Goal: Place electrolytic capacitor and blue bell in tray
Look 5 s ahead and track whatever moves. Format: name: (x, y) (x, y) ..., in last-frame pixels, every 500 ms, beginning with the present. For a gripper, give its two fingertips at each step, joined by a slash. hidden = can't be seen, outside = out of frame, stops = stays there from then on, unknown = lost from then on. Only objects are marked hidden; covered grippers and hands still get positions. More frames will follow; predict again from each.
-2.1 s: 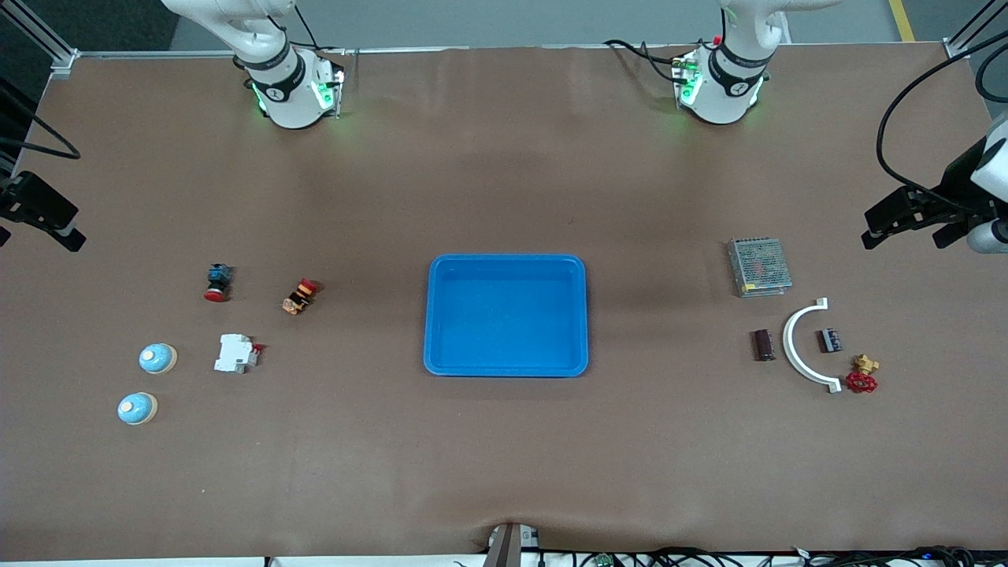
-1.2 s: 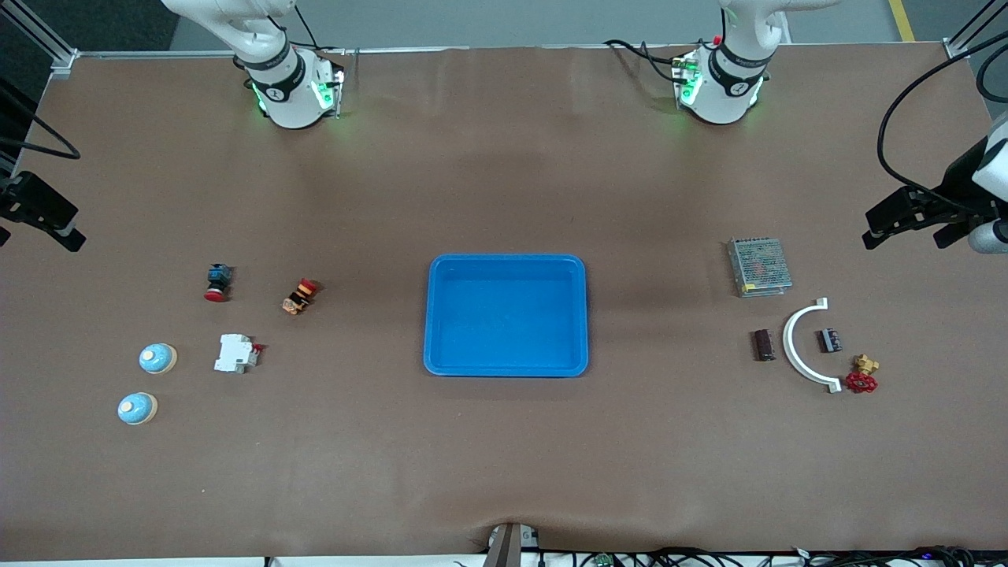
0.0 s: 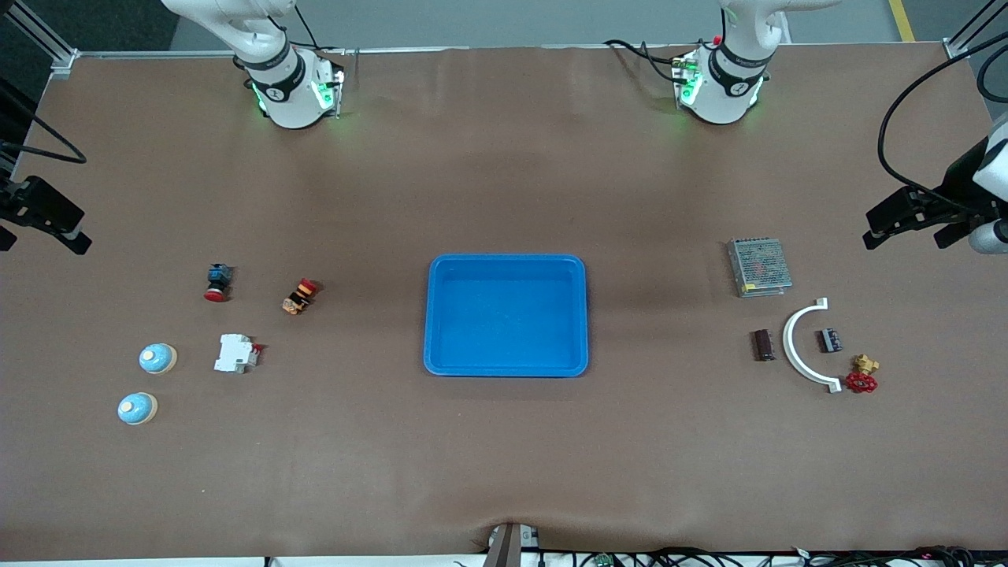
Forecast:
robot's left gripper: (868, 245)/(933, 243) (886, 246)/(951, 242) (927, 252)/(990, 245) (933, 275)/(992, 271) (902, 311)/(956, 307) (875, 327)/(923, 322) (858, 346)/(900, 333) (846, 353)/(886, 338) (830, 352)/(868, 338) (818, 347)/(855, 333) (813, 346)/(849, 332)
robot's right gripper: (15, 246)/(85, 249) (23, 248)/(92, 250) (38, 253)/(105, 255) (111, 292)/(165, 296) (117, 332)/(167, 334) (109, 345)/(155, 346) (117, 358)/(161, 358) (127, 363)/(170, 362) (132, 359)/(173, 359) (137, 360)/(178, 359) (144, 361)/(174, 361)

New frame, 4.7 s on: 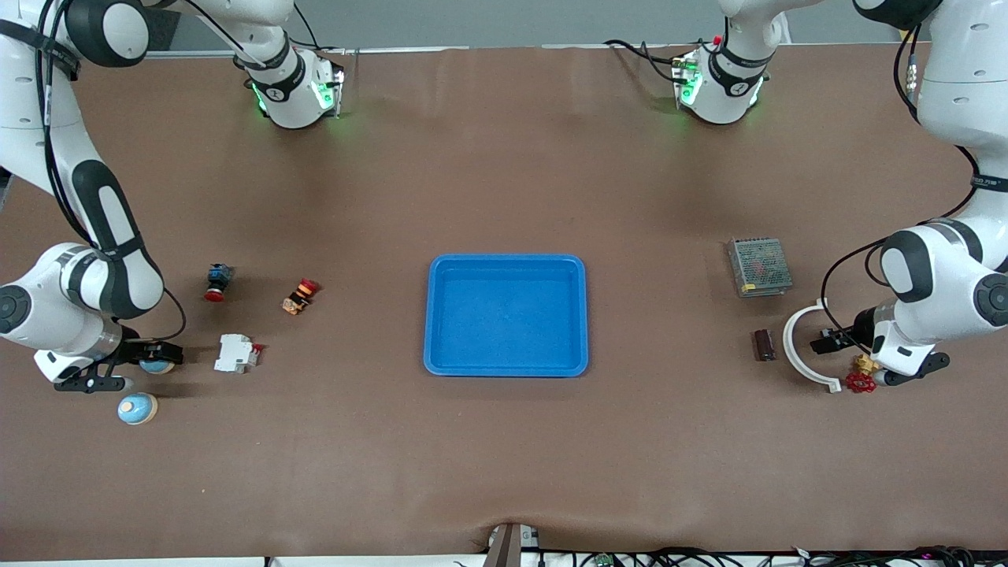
blue bell: (157, 358) (157, 361) (155, 369) (174, 369) (233, 356) (311, 339) (389, 321) (435, 309) (449, 302) (463, 296) (471, 291)
black capacitor with grey stripe: (828, 340) (828, 340) (828, 340) (828, 340) (830, 341) (825, 346) (812, 356) (805, 361) hidden hidden hidden
robot's left gripper: (815, 347)/(851, 333) (812, 345)/(848, 331) (817, 344)/(852, 330) (814, 345)/(849, 331) (820, 344)/(837, 338) (823, 346)/(836, 341) (819, 358)/(833, 352) (760, 360)/(773, 351) (681, 343)/(693, 333) (614, 315)/(626, 304) (578, 297)/(589, 285)
robot's right gripper: (137, 360)/(178, 359) (144, 361)/(173, 361) (139, 372)/(171, 369) (164, 372)/(197, 373) (209, 357)/(240, 364) (316, 336)/(345, 351) (400, 310)/(427, 327) (426, 300)/(451, 317) (452, 288)/(475, 305) (460, 286)/(482, 302) (461, 283)/(483, 299)

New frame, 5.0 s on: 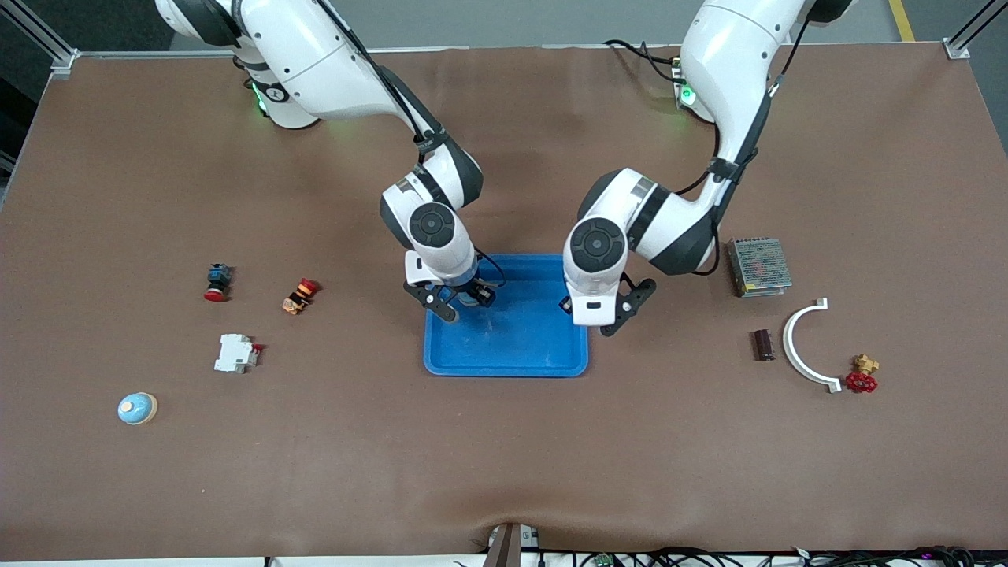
robot's left gripper: (581, 297)/(591, 286) (552, 294)/(562, 283) (549, 289)/(558, 279) (550, 288)/(560, 277) (551, 287)/(561, 275) (543, 292)/(568, 265) (585, 295)/(619, 265) (672, 320)/(714, 296) (747, 324)/(796, 311) (755, 333)/(802, 325) (760, 343)/(805, 336)
robot's right gripper: (461, 283)/(483, 299) (458, 280)/(486, 301) (457, 280)/(487, 303) (417, 291)/(451, 315) (328, 307)/(370, 327) (217, 339)/(264, 349) (144, 370)/(193, 367) (122, 402)/(170, 390) (97, 414)/(145, 396) (102, 414)/(147, 396) (106, 417)/(151, 399)

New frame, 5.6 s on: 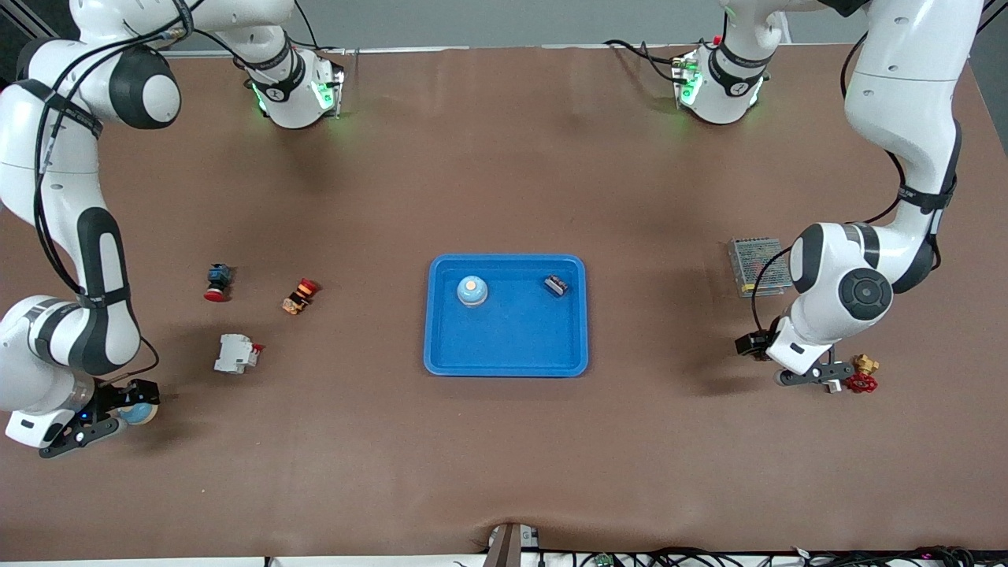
blue bell: (137, 408) (137, 408) (137, 408) (137, 408) (137, 408) (137, 408) (153, 401) (208, 397) (277, 387) (352, 366) (406, 346)
dark brown capacitor: (762, 345) (762, 345) (762, 345) (762, 345) (762, 345) (759, 348) (746, 357) (689, 357) (630, 354) (583, 349) (554, 348)
robot's left gripper: (745, 351)/(787, 345) (745, 350)/(785, 343) (740, 348)/(780, 342) (737, 348)/(775, 341) (746, 349)/(761, 346) (747, 352)/(762, 349) (740, 359)/(756, 355) (693, 360)/(707, 351) (631, 352)/(643, 340) (582, 347)/(593, 335) (556, 351)/(567, 339)
robot's right gripper: (110, 419)/(154, 401) (110, 420)/(155, 402) (113, 422)/(157, 403) (114, 423)/(158, 404) (110, 421)/(154, 403) (123, 417)/(154, 404) (140, 405)/(168, 394) (179, 406)/(209, 405) (260, 385)/(289, 396) (341, 366)/(366, 382) (395, 338)/(417, 356)

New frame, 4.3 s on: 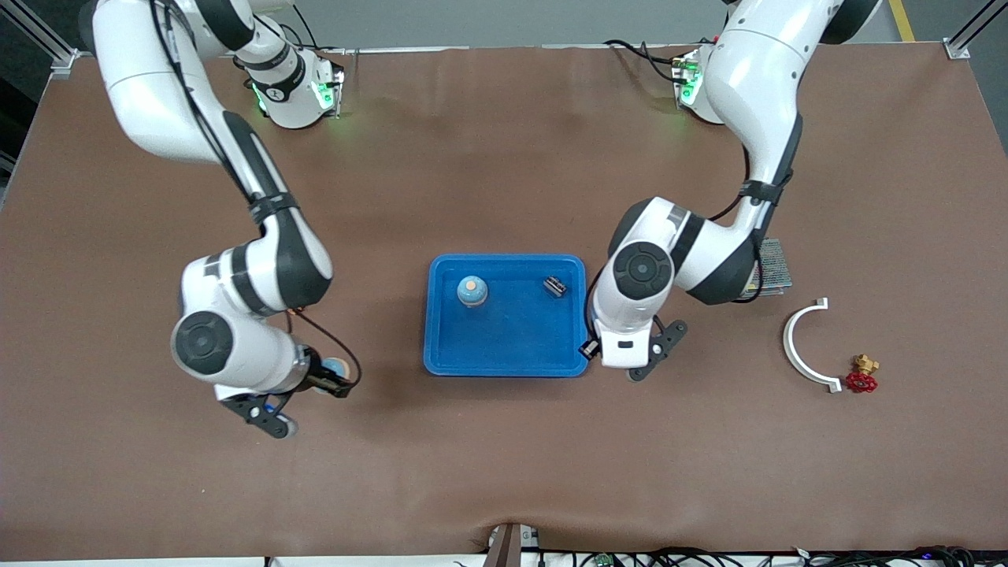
blue bell: (332, 373) (386, 353) (422, 340) (447, 332) (460, 330) (465, 330) stops
dark brown capacitor: (594, 350) (565, 349) (550, 347) (546, 344) hidden hidden hidden hidden (559, 332) stops
robot's left gripper: (598, 347)/(610, 334) (562, 349)/(573, 337) (554, 351)/(564, 339) (545, 343)/(555, 331) (550, 340)/(559, 329) (551, 339)/(561, 327) (546, 348)/(571, 317) (558, 345)/(586, 312) (614, 339)/(651, 306) (688, 309)/(736, 282) (765, 292)/(820, 273)
robot's right gripper: (317, 368)/(344, 384) (370, 350)/(394, 367) (424, 329)/(446, 347) (444, 318)/(464, 336) (453, 321)/(472, 340) (461, 322)/(479, 341) (462, 322)/(480, 341) (453, 320)/(479, 348) (445, 323)/(472, 353) (390, 330)/(424, 358) (345, 344)/(386, 366)

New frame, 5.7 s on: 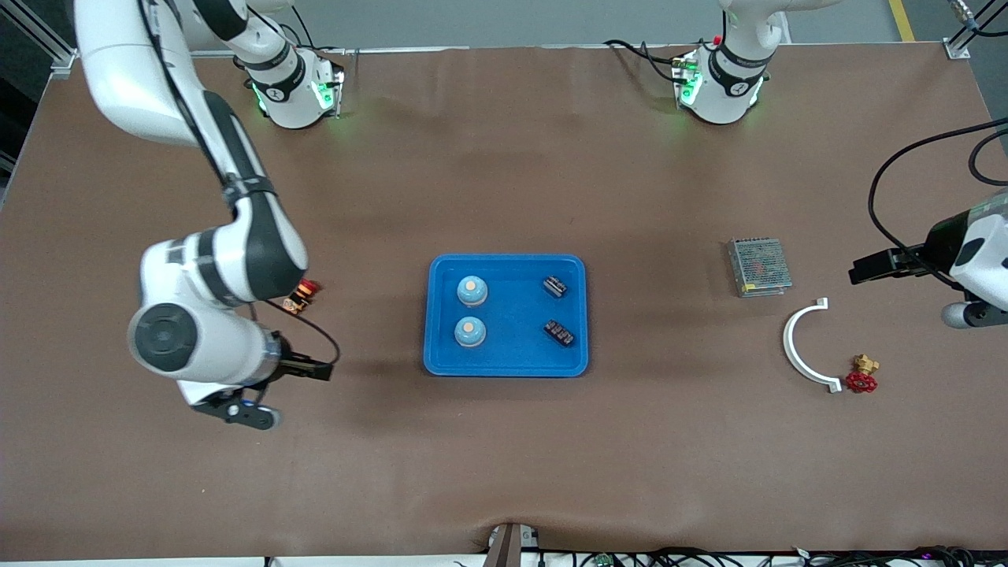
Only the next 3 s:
robot's left gripper: (853, 278)/(910, 271) (842, 273)/(900, 268) (824, 246)/(885, 244) (838, 248)/(901, 246) stops
robot's right gripper: (276, 357)/(323, 369) (181, 356)/(236, 360) (89, 328)/(149, 335) (42, 291)/(111, 294) (20, 237)/(92, 242) outside/(68, 212) outside/(64, 208)

